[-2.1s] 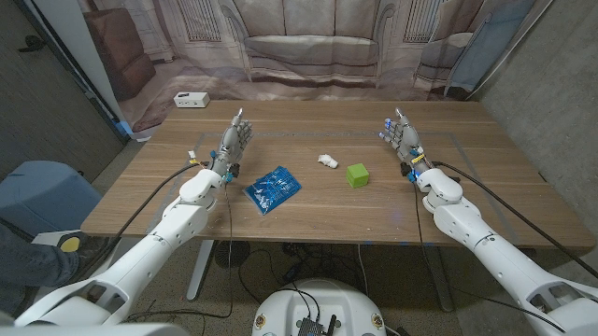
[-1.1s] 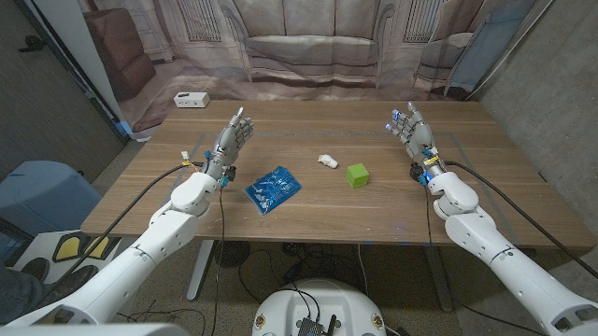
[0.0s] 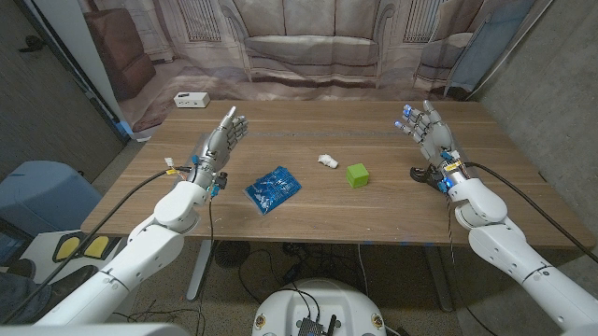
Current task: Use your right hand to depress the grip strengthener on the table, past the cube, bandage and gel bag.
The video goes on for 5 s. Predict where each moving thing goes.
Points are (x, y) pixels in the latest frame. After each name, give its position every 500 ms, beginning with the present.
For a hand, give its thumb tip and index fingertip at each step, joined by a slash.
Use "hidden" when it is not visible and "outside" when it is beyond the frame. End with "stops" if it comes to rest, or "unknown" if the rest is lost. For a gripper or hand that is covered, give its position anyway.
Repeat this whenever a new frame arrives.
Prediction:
left robot hand: (235, 107)/(244, 118) (234, 106)/(244, 116) (234, 105)/(244, 115) (236, 104)/(246, 115) (239, 103)/(248, 114) (242, 102)/(250, 114) (242, 101)/(250, 112) stops
right robot hand: (426, 102)/(406, 107) (431, 106)/(413, 110) (436, 110)/(420, 113) (446, 113)/(432, 115) (459, 117)/(446, 118) (470, 121)/(460, 120) (477, 124)/(469, 120) (483, 127)/(478, 120) (481, 131)/(484, 121) (469, 136)/(482, 122) (461, 140)/(480, 123)

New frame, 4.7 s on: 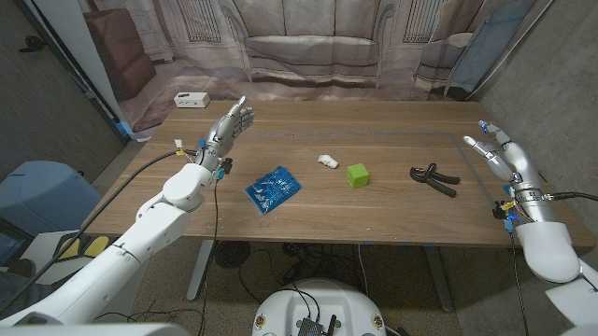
left robot hand: (244, 97)/(252, 108) (246, 98)/(253, 109) (245, 100)/(253, 111) (244, 103)/(251, 114) (242, 106)/(250, 117) stops
right robot hand: (465, 138)/(481, 122) (458, 142)/(479, 123) (453, 145)/(475, 125) (447, 151)/(468, 129) (443, 159)/(460, 135) (440, 165)/(455, 141) (437, 170)/(452, 147) (434, 175)/(449, 152) (432, 180)/(449, 155) (432, 185)/(447, 158) (434, 188)/(446, 161)

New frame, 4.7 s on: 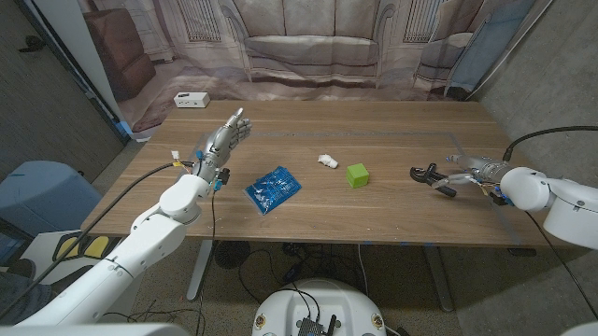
right robot hand: (433, 187)/(446, 160) (434, 189)/(446, 163) (436, 191)/(446, 166) (438, 193)/(446, 168) (439, 195)/(447, 170) (441, 196)/(447, 172) (441, 195)/(446, 173) (436, 191)/(442, 172) stops

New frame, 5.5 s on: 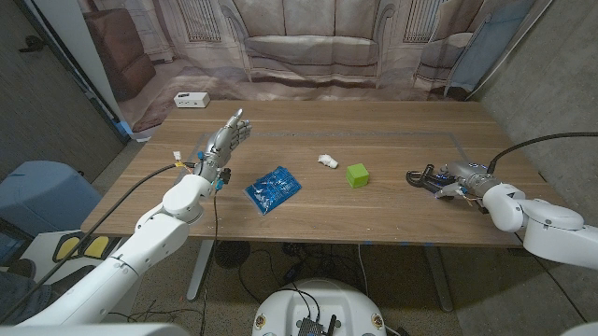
black grip strengthener: (430, 180) (430, 162) (434, 138) (437, 129) (437, 127) (435, 126) stops
right robot hand: (436, 196)/(440, 174) (435, 178)/(441, 157) (435, 156)/(445, 135) (437, 147)/(448, 125) (437, 145)/(448, 123) (436, 145)/(446, 122) (434, 145)/(445, 121) stops

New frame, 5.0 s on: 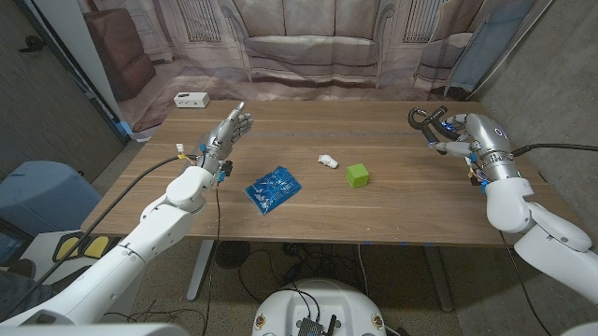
black grip strengthener: (432, 126) (432, 126) (434, 129) (437, 134) (438, 141) (434, 150) (431, 156) (430, 160) (430, 164) stops
right robot hand: (430, 145)/(443, 123) (430, 145)/(443, 124) (433, 148)/(446, 127) (437, 152)/(449, 131) (438, 157)/(449, 138) (434, 166)/(445, 146) (432, 172)/(442, 152) (432, 175)/(441, 156) (432, 179)/(440, 160) stops

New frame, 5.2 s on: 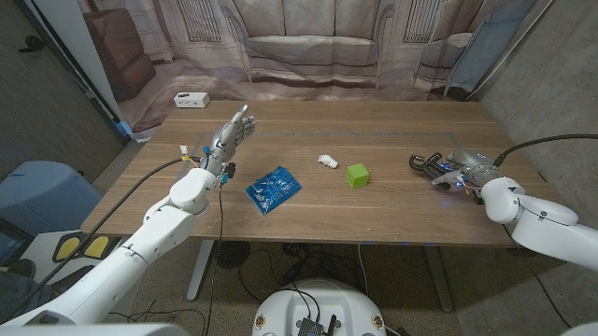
right robot hand: (433, 182)/(442, 165) (433, 182)/(442, 165) (433, 183)/(443, 166) (434, 185)/(443, 168) (434, 187)/(443, 170) (434, 188)/(443, 169) (434, 187)/(443, 168) (434, 186)/(443, 167) (434, 179)/(443, 162) (436, 167)/(442, 155) (436, 160)/(442, 150)

